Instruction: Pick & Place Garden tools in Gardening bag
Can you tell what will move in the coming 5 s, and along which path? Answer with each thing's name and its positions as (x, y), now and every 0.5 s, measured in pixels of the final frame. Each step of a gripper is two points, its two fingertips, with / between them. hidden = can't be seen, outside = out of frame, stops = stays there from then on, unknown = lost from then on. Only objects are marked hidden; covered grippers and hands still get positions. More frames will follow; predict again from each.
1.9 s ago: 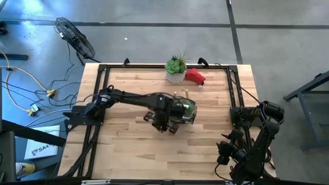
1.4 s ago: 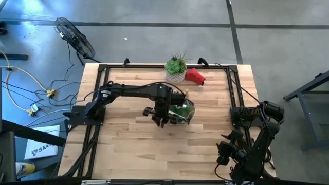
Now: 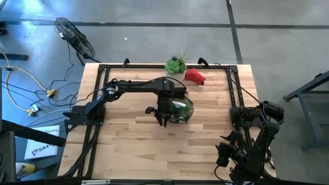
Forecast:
wooden-handled garden tool: (169, 120) (170, 114) (170, 113) (170, 113) (170, 113) hidden hidden hidden hidden hidden (173, 114)
robot's left gripper: (162, 127)/(164, 127) (165, 118)/(168, 118) (164, 114)/(171, 114) (165, 101)/(172, 101) (160, 111)/(165, 117) (157, 117)/(157, 119) (163, 115)/(163, 115) (166, 109)/(166, 109) (167, 113)/(167, 113) (166, 114)/(166, 114) (164, 110)/(164, 111)
robot's right gripper: (216, 144)/(220, 136) (216, 145)/(220, 137) (215, 147)/(219, 138) (215, 147)/(219, 139) (215, 146)/(219, 138) (211, 151)/(216, 143) (210, 155)/(214, 146) stops

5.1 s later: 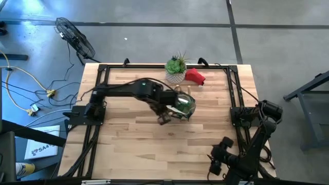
robot's left gripper: (163, 110)/(163, 110) (155, 98)/(155, 99) (150, 80)/(150, 80) (141, 66)/(141, 66) (143, 83)/(143, 84) (142, 103)/(142, 103) (145, 109)/(145, 110) (152, 114)/(152, 114) (148, 118)/(148, 118) stops
robot's right gripper: (208, 154)/(212, 145) (194, 124)/(199, 115) (199, 89)/(207, 81) (200, 82)/(207, 74) (195, 90)/(200, 81) (200, 76)/(208, 69) (202, 76)/(208, 71) (199, 78)/(205, 73) (198, 79)/(203, 74) (198, 82)/(203, 77) (204, 81)/(205, 80)

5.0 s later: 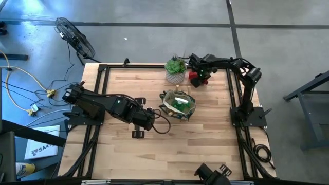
red gardening glove: (198, 77) (200, 67) (193, 77) (185, 86) (177, 95) (176, 94) (174, 93) (176, 96) (178, 99) (177, 101) (177, 102)
robot's left gripper: (147, 119)/(147, 119) (147, 119)/(147, 119) (147, 119)/(147, 120) (150, 120)/(150, 120) (149, 116)/(149, 116) (143, 118)/(143, 118) (142, 122)/(142, 122) (141, 122)/(141, 123) (141, 122)/(141, 123) (142, 124)/(142, 125) (143, 117)/(143, 118)
robot's right gripper: (204, 81)/(205, 80) (207, 73)/(207, 72) (195, 82)/(195, 82) (188, 97)/(188, 96) (185, 92)/(185, 91) (180, 86)/(179, 85) (181, 87)/(180, 87) (185, 92)/(184, 91) (187, 96)/(185, 93) (188, 95)/(185, 92) (186, 94)/(184, 91)

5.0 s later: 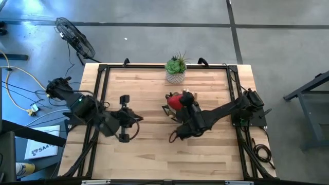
red gardening glove: (177, 102) (181, 107) (182, 108) (182, 109) (182, 109) (184, 110) (183, 110) (183, 110) (181, 110) stops
robot's left gripper: (143, 117)/(143, 118) (151, 111)/(151, 112) (163, 114)/(163, 115) (172, 102)/(172, 102) (179, 107)/(179, 107) (179, 114)/(179, 114) (179, 113)/(179, 113) (182, 108)/(182, 108) (179, 108)/(179, 108) (180, 106)/(180, 106) (168, 97)/(168, 97)
robot's right gripper: (186, 94)/(184, 91) (189, 99)/(189, 96) (190, 116)/(191, 110) (189, 124)/(189, 123) (190, 129)/(190, 129) (193, 131)/(193, 131) (193, 133)/(193, 133) (195, 136)/(195, 136) (197, 139)/(197, 139) (196, 139)/(196, 139) (199, 134)/(199, 134)

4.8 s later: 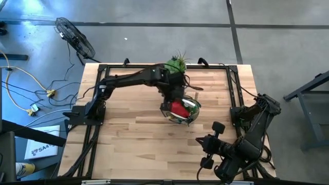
robot's left gripper: (175, 101)/(175, 101) (157, 93)/(157, 93) (124, 86)/(124, 86) (128, 103)/(128, 103) (130, 113)/(130, 113) (130, 117)/(130, 117) (130, 119)/(130, 119) (130, 120)/(130, 120) stops
robot's right gripper: (196, 138)/(196, 138) (216, 115)/(216, 115) (229, 104)/(229, 104) (224, 118)/(224, 118) (220, 126)/(220, 126) (215, 125)/(215, 124) (207, 116)/(207, 116) (200, 110)/(200, 110) (203, 104)/(203, 104) (206, 101)/(206, 101) (208, 96)/(208, 96)

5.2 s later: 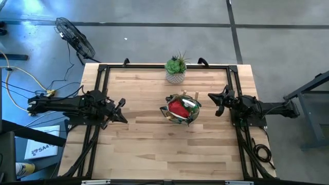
robot's left gripper: (127, 123)/(127, 123) (121, 119)/(121, 119) (126, 118)/(126, 118) (129, 116)/(129, 116) stops

